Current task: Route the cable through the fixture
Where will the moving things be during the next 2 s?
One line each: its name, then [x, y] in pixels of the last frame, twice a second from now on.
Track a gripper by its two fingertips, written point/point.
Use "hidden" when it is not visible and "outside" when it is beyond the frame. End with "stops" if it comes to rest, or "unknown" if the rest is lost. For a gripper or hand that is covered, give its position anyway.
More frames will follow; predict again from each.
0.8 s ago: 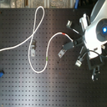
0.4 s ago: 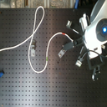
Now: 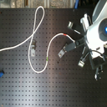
robot's right gripper: [84, 41]/[84, 40] [84, 42]/[84, 41] [83, 43]/[83, 42] [82, 44]/[82, 43] [81, 46]/[81, 45]

